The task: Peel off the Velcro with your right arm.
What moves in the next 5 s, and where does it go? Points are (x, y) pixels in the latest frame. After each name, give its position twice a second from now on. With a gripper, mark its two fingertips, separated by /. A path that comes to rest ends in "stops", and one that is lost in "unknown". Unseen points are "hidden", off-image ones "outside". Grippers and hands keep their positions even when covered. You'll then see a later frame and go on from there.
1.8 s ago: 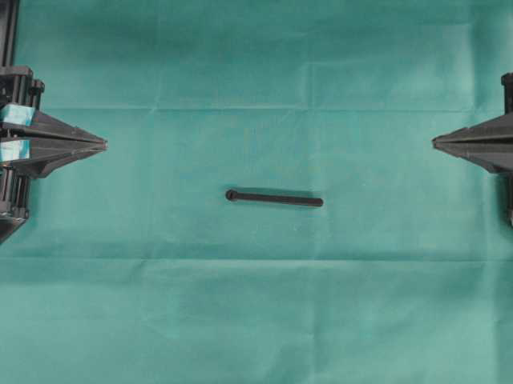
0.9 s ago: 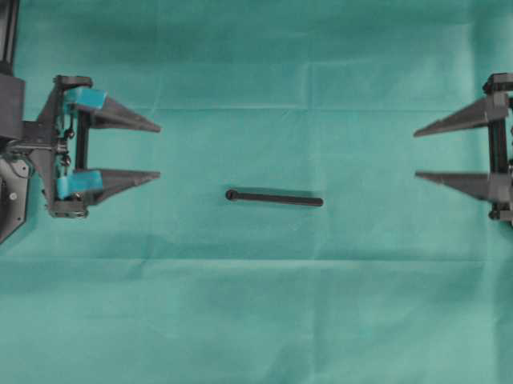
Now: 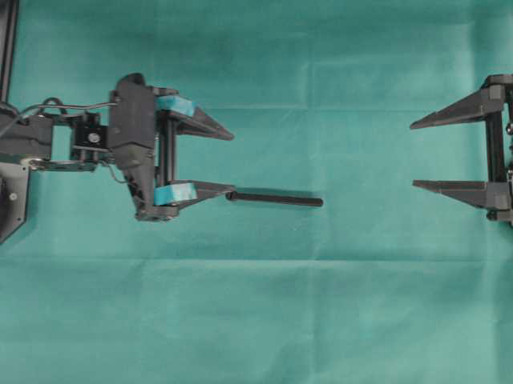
black Velcro strap: (274, 198) (274, 198) (274, 198) (274, 198) (274, 198) (274, 198) (275, 194) (275, 188) (270, 172) (264, 155) (261, 144)
robot's left gripper: (224, 135)/(225, 197) (241, 144)/(243, 202) (246, 158)/(248, 211) (253, 171)/(254, 221) (251, 175)/(253, 223) (253, 187)/(254, 210) (253, 195)/(253, 202) (253, 188)/(253, 196) (242, 177)/(242, 186) (235, 160)/(235, 169) (234, 155)/(234, 164)
robot's right gripper: (398, 190)/(395, 125) (398, 190)/(395, 126) (394, 191)/(391, 127) (394, 191)/(391, 128) (392, 192)/(389, 129) (390, 193)/(387, 130) (390, 193)/(387, 131) (390, 192)/(387, 130) (395, 185)/(393, 114) (390, 165)/(395, 92) (348, 160)/(347, 98)

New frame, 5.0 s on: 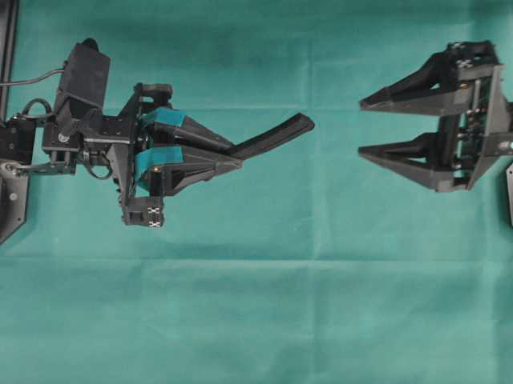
robot's right gripper: (345, 161)/(344, 99) (323, 169)/(318, 110) (311, 171)/(304, 113) (309, 170)/(303, 112) (304, 166)/(296, 108) (304, 161)/(296, 105) (303, 146)/(298, 113) (300, 144)/(296, 110) (299, 135)/(295, 101) (295, 132)/(291, 99) (291, 131)/(288, 101)

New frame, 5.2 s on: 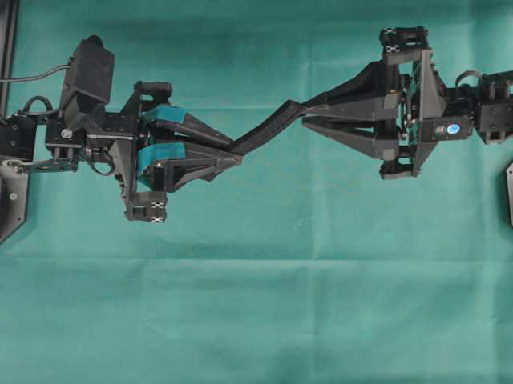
black Velcro strap: (258, 138) (257, 140) (256, 144) (257, 145) (260, 146) (261, 148) (262, 149) (263, 151) (262, 151) (262, 151) (258, 159)
robot's right gripper: (290, 128)/(288, 107) (290, 119)/(289, 113) (286, 121)/(286, 115) (278, 135)/(277, 129) (275, 145)/(273, 140) (264, 159)/(262, 153) (257, 170)/(255, 165) (251, 176)/(249, 171) (242, 179)/(240, 174) (233, 184)/(231, 180) (228, 192)/(226, 187)

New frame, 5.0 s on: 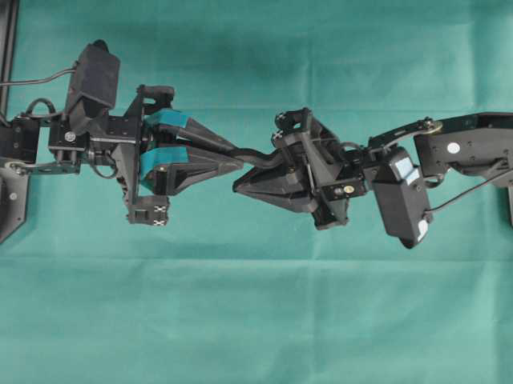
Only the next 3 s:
robot's right gripper: (228, 192)/(226, 187) (224, 195)/(222, 191) (222, 200)/(219, 196) (222, 199)/(219, 195) (227, 191)/(224, 187) (238, 189)/(235, 185) (251, 185)/(249, 180)

